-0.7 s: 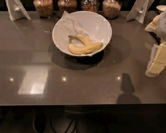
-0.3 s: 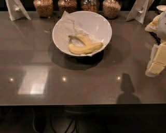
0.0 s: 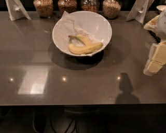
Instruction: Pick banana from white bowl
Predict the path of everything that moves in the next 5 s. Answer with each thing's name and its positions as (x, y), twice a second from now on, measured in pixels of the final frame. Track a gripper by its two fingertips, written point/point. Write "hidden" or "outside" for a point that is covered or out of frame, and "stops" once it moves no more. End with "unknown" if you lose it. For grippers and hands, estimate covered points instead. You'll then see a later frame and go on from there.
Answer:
robot gripper: (148, 73)/(145, 28) (128, 66)/(128, 23) (112, 58)/(114, 17) (102, 52)/(105, 13) (100, 52)/(103, 15) (98, 52)/(99, 18) (95, 51)/(95, 24) (93, 46)/(93, 32) (92, 47)/(92, 37) (91, 50)/(91, 40) (89, 52)/(91, 42)

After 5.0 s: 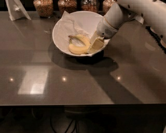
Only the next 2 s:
yellow banana: (85, 48) (85, 48) (85, 48) (88, 47) (92, 42)
robot gripper: (89, 52)/(91, 42) (89, 52)/(90, 44) (90, 52)/(91, 44) (92, 50)/(93, 42) (96, 46)/(97, 39)

